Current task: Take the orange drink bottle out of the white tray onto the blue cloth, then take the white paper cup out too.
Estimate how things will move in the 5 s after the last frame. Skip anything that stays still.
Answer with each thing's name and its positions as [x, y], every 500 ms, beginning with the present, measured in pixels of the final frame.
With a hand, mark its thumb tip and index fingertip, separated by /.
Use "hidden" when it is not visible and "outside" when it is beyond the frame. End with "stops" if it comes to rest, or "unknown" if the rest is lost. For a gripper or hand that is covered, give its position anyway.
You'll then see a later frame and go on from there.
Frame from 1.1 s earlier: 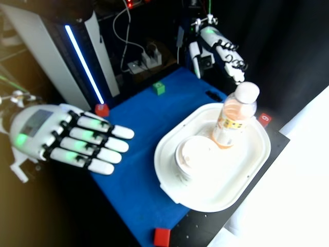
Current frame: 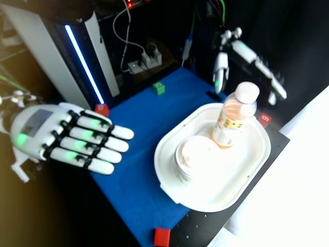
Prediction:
orange drink bottle: [234, 116] [234, 116] [238, 123] [218, 89] [199, 64] [182, 81] [168, 94] stops
left robot hand: [110, 123]/[132, 135] [109, 125]/[131, 137] [110, 128]/[133, 139] [111, 128]/[133, 141] [112, 128]/[134, 142] [111, 129]/[133, 143] [111, 128]/[133, 143] [122, 121]/[146, 132] [173, 111]/[205, 114] [202, 131]/[240, 138] [200, 141]/[242, 152]
right robot hand: [217, 92]/[285, 97] [213, 112]/[281, 129] [212, 125]/[246, 143] [196, 96]/[235, 106] [183, 72]/[224, 80] [178, 72]/[215, 92] [174, 72]/[209, 101] [179, 72]/[220, 94] [189, 75]/[237, 87] [196, 73]/[245, 81] [196, 73]/[244, 81]

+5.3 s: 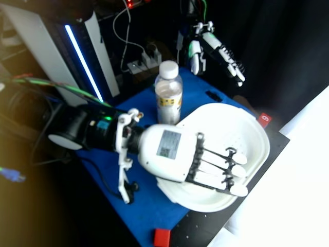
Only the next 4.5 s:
white paper cup with lid: hidden hidden [172, 131] [138, 115] [127, 122] [127, 126] stops
left robot hand: [198, 147]/[244, 161] [182, 127]/[227, 134] [167, 108]/[210, 107] [126, 89]/[165, 82] [119, 101]/[154, 102] [123, 101]/[157, 98] [107, 89]/[142, 80] [91, 87]/[126, 82] [87, 95]/[115, 102] [85, 97]/[111, 104]
right robot hand: [196, 73]/[244, 80] [196, 74]/[244, 80] [197, 74]/[244, 80] [199, 73]/[247, 79] [202, 71]/[248, 76] [205, 69]/[249, 72] [206, 66]/[251, 68] [206, 62]/[253, 63] [208, 56]/[256, 56] [208, 56]/[255, 57]

